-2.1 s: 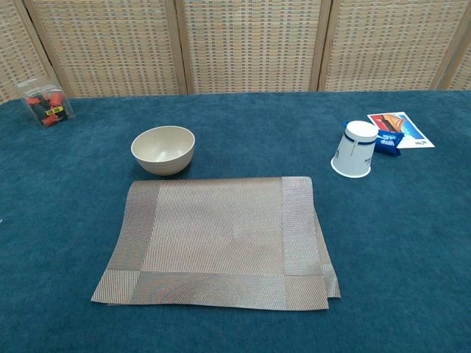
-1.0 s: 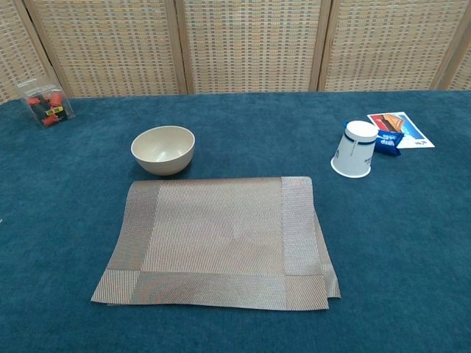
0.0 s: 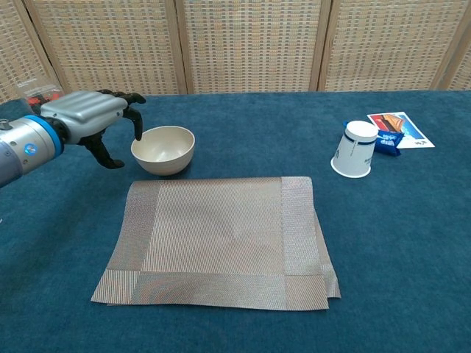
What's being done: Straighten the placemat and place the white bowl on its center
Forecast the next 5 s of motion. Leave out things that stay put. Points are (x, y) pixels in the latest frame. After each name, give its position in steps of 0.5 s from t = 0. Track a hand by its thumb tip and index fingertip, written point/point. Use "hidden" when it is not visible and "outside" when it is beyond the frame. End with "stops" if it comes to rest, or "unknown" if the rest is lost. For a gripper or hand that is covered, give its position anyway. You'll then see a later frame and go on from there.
white bowl: (163, 150) (165, 149) (166, 146) (134, 135) (73, 133) (41, 148) (36, 154) stops
left robot hand: (121, 164)/(138, 138) (141, 171)/(152, 152) (147, 166)/(153, 154) (112, 151)/(118, 138) (52, 150)/(57, 136) (16, 179)/(38, 135) (29, 204)/(67, 140) (63, 231)/(111, 166) (90, 290)/(147, 224) (81, 305)/(143, 240) (98, 300)/(152, 245)

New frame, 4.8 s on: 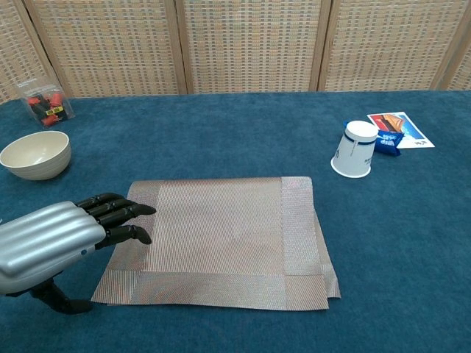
beige woven placemat: (219, 243) (225, 238) (225, 238) (225, 238) (225, 238) (223, 236) (220, 210) (215, 204) stops
left robot hand: (90, 306)/(149, 242) (111, 291)/(156, 249) (119, 285)/(142, 265) (113, 279)/(116, 274) (112, 273)/(114, 268) (117, 196)/(118, 190) (126, 101)/(127, 95) (124, 90)/(125, 49) (92, 102)/(97, 33) (62, 110)/(72, 29) outside

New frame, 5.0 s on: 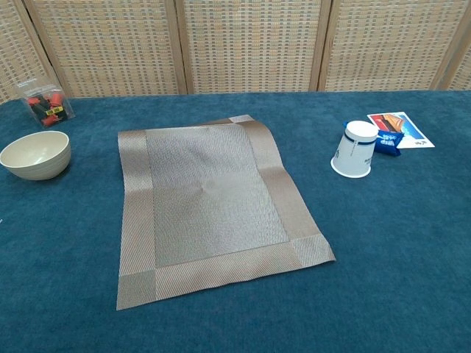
beige woven placemat: (213, 207) (213, 207) (213, 207) (213, 207) (213, 207) (213, 207) (208, 205) stops
right robot hand: outside (427, 210)/(381, 132) (360, 246)/(315, 168) (356, 263)/(313, 185) (343, 268)/(305, 190) (329, 269)/(294, 194) (311, 243)/(286, 187) (308, 252)/(299, 221) (305, 238)/(299, 225) (306, 232)/(302, 226) (309, 231)/(306, 226)

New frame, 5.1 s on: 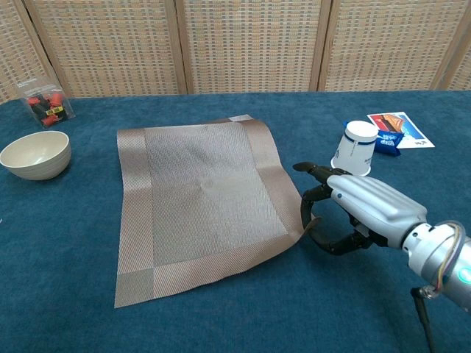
beige woven placemat: (206, 205) (246, 215) (322, 223) (353, 219) (369, 217) (372, 221) stops
white paper cup: (355, 150) (357, 149) (365, 146) (382, 141) (390, 137) stops
blue snack packet: (374, 139) (374, 139) (373, 139) (370, 133) (369, 130) stops
left robot hand: outside outside outside outside outside outside (0, 151)/(27, 71) (67, 163)/(104, 84) (145, 185)/(189, 115) (181, 209)/(227, 147) (198, 216)/(243, 162)
right robot hand: (310, 231)/(307, 226) (378, 201)/(370, 196) (464, 178)/(451, 169) outside outside outside outside outside outside outside outside

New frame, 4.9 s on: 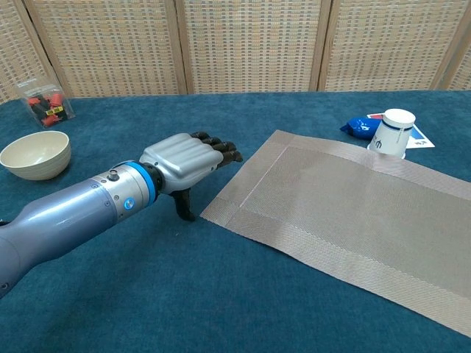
beige woven placemat: (373, 224) (376, 222) (368, 227) (348, 226) (300, 223) (256, 242) (238, 253) (233, 258) stops
left robot hand: (193, 218)/(240, 160) (220, 209)/(255, 171) (237, 183)/(251, 168) (213, 155)/(223, 148) (160, 153)/(175, 150) (114, 203)/(131, 205) (78, 268)/(142, 199) (28, 217)/(82, 136) (2, 179)/(19, 112) outside (0, 186)/(14, 148)

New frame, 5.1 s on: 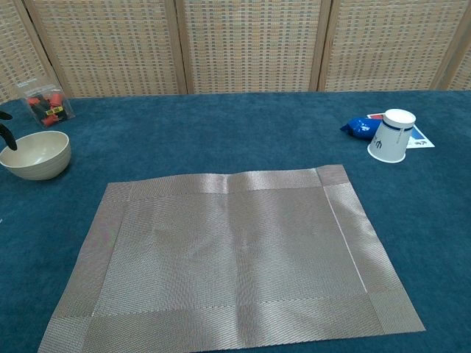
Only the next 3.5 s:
white bowl: (36, 155) (38, 154) (44, 151) (60, 128) (114, 117) (209, 154) (250, 203) (240, 213)
left robot hand: (0, 186)/(14, 148) (19, 180)/(32, 153) (28, 168)/(37, 145) (37, 142)/(45, 120) (85, 133)/(95, 111) (173, 170)/(188, 151) (203, 215)/(222, 189) (132, 207)/(168, 139)

